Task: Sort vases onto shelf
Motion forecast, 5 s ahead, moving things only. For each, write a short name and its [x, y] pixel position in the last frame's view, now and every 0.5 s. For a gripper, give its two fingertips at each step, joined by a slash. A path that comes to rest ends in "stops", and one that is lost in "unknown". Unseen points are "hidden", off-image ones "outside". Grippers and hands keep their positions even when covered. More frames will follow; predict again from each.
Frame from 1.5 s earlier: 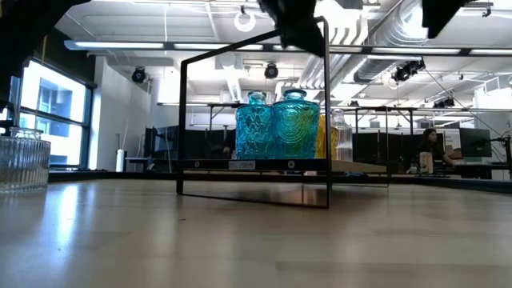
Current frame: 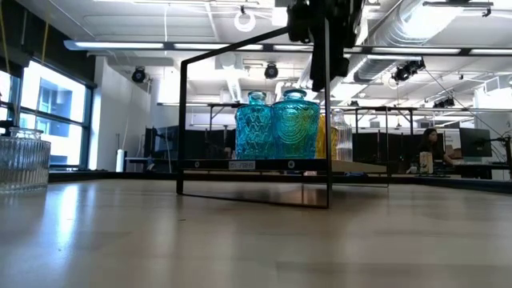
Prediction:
yellow ribbed glass vase: [308, 136] [308, 136] [308, 136] [310, 135] [314, 134] [321, 133] [336, 136] [348, 139] [352, 141] stops
robot's right gripper: [314, 79]/[315, 89] [310, 89]/[311, 97] [306, 86]/[308, 95] [304, 88]/[306, 96] [308, 101]/[310, 108] [315, 108]/[318, 114] [335, 114]/[337, 118] [346, 120]/[349, 123] [347, 123]/[350, 125] [347, 117]/[352, 119] [345, 107]/[350, 110]

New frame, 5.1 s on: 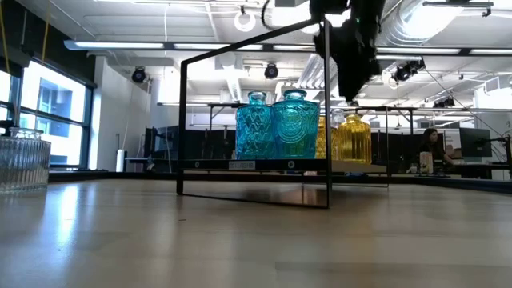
clear ribbed glass vase: [22, 161] [22, 161] [22, 161] [22, 161] [22, 161] [22, 161] [22, 161] [23, 161] [31, 150] [51, 123] [71, 97]
robot's left gripper: outside outside [117, 18]/[115, 14] [30, 83]/[25, 80] [20, 108]/[10, 104] [23, 126]/[13, 123] [30, 125]/[22, 121] [23, 137]/[16, 134] [21, 146]/[16, 144] [19, 133]/[18, 132] [48, 90]/[47, 88]
robot's right gripper: [343, 100]/[348, 103] outside/[320, 5] outside outside stops

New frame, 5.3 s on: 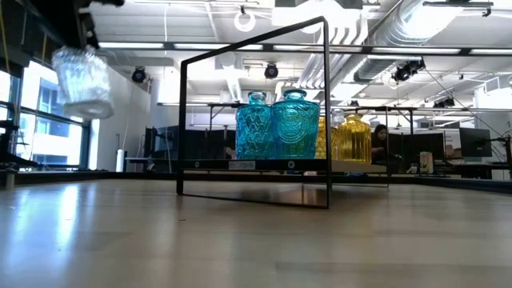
clear ribbed glass vase: [83, 81] [144, 44] [202, 19] [250, 41] [288, 61] [302, 81] [307, 103] [305, 113] [304, 119] [305, 122] [308, 123]
robot's left gripper: [77, 59]/[75, 57] [131, 1]/outside outside [245, 28]/[244, 27] [282, 39]/[281, 38] [295, 61]/[295, 60] [304, 85]/[303, 85] [305, 95]/[305, 94] [305, 103]/[305, 102] [308, 110]/[308, 110] [311, 108]/[311, 106]

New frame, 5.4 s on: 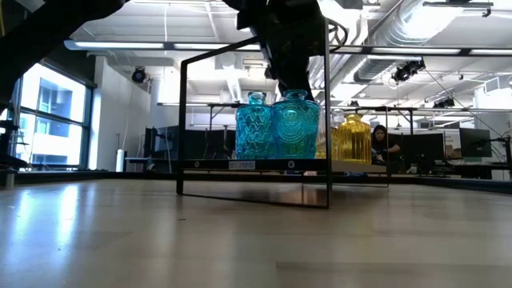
clear ribbed glass vase: [310, 124] [314, 126] [312, 130] [320, 135] [324, 137] [324, 137] [324, 137] [324, 137] [324, 137] stops
robot's left gripper: [311, 108]/[311, 106] [315, 107]/[315, 104] [313, 112]/[313, 110] [315, 110]/[315, 107] [315, 111]/[315, 106] [330, 31]/[332, 22] outside outside outside outside outside
robot's right gripper: outside outside outside outside outside outside [361, 58]/[369, 68] [376, 92]/[377, 93] [353, 90]/[353, 90] [345, 103]/[345, 103] [339, 120]/[339, 120]

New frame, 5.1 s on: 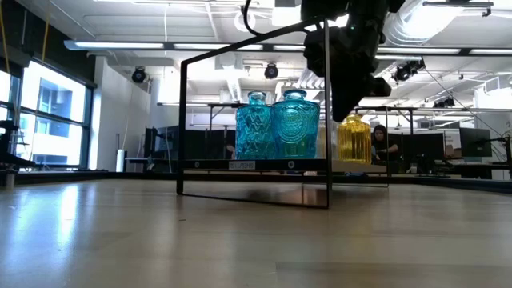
clear ribbed glass vase: [319, 137] [314, 137] [310, 137] stops
robot's right gripper: [337, 121]/[337, 121] [324, 118]/[324, 118] [317, 117]/[317, 117] [310, 115]/[310, 115] [307, 115]/[307, 115] [301, 112]/[301, 112] [303, 110]/[303, 110] [305, 110]/[305, 110] [300, 94]/[300, 94] [308, 49]/[308, 49] [338, 4]/[338, 4]

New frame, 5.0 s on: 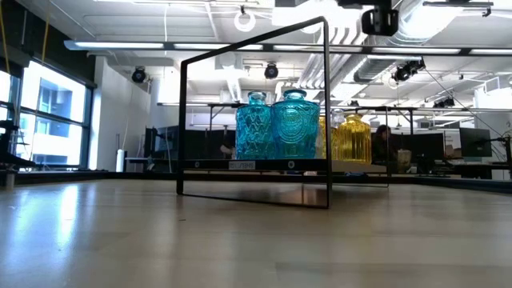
robot's left gripper: outside outside outside outside outside outside outside outside [71, 2]/outside [77, 1]/outside [77, 1]/outside
robot's right gripper: [338, 4]/[338, 4] [363, 5]/[363, 5] outside outside outside outside outside outside outside stops

